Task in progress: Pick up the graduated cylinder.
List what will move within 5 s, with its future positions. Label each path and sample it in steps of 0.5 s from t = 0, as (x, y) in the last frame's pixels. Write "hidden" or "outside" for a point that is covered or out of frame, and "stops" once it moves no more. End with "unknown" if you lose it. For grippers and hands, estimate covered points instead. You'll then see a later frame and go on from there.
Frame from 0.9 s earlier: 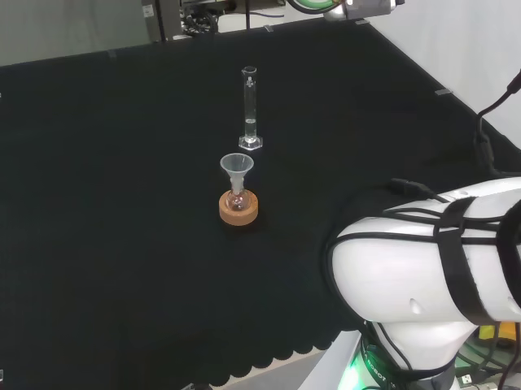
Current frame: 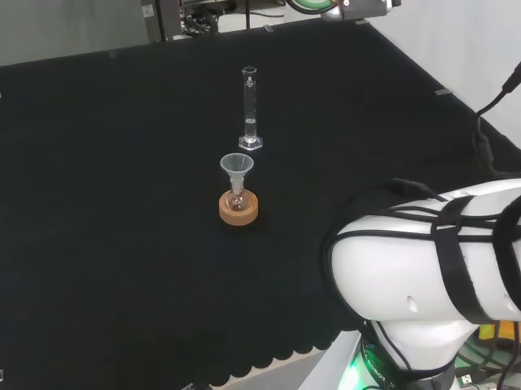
robot's hand: outside outside outside (284, 26) (282, 40) (268, 61) (267, 75) (264, 87) (255, 90) (254, 89) (247, 89)

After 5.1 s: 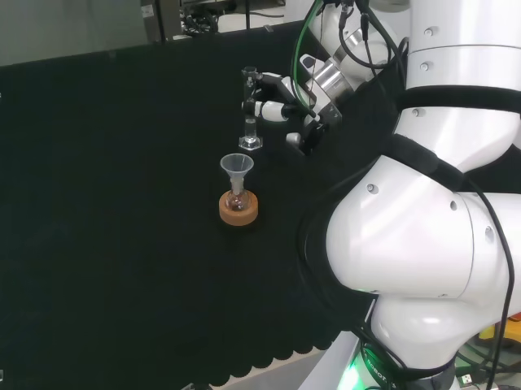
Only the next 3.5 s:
robot's hand: (246, 90) (246, 97) (242, 98) (242, 100) stops

